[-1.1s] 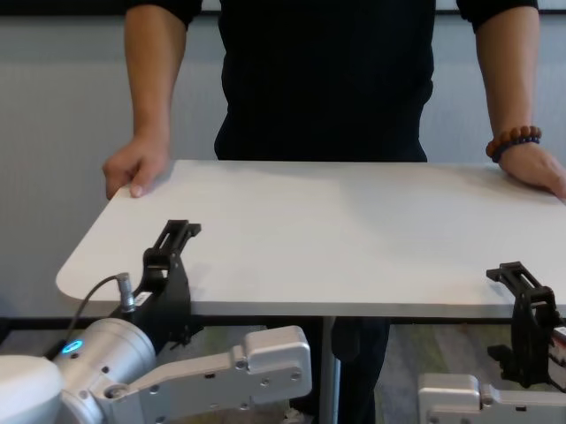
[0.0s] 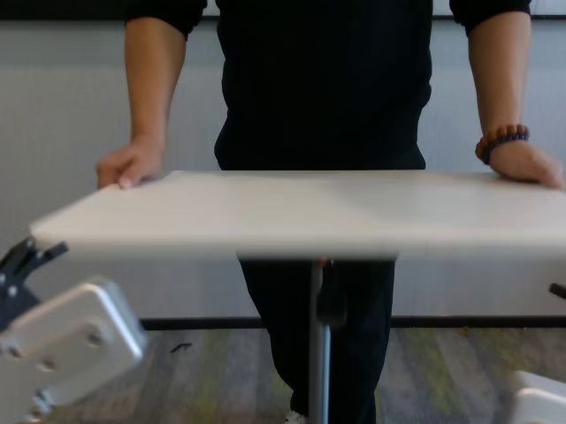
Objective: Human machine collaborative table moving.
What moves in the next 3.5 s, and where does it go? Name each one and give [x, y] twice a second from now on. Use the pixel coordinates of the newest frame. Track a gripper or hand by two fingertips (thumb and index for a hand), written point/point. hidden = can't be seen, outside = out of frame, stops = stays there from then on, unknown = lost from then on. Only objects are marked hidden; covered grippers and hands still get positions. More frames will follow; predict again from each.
white pedestal table: [317, 217] [318, 232] [320, 248] [322, 260] stops
left gripper: [65, 246]/[32, 242] [63, 299]/[40, 298] [62, 352]/[48, 354] [58, 392]/[52, 398] [27, 352]/[29, 362] [26, 316]/[22, 346] [38, 310]/[26, 354] [41, 314]/[29, 359]
right gripper: [551, 287]/[562, 299] [552, 327]/[561, 338] [553, 368]/[560, 377] [554, 400]/[559, 408] outside outside outside outside
hand on the left: [124, 185]/[102, 192] [124, 197]/[102, 203] [125, 209]/[102, 214] [125, 219]/[102, 224] [124, 219]/[102, 225] [127, 220]/[106, 225] [126, 219]/[104, 225] [121, 216]/[98, 223]
hand on the right: [560, 186]/[561, 178] [556, 197]/[556, 188] [552, 208]/[551, 198] [548, 216]/[547, 206] [546, 217]/[548, 207] [549, 216]/[552, 204] [548, 215]/[551, 204] [541, 217]/[544, 206]

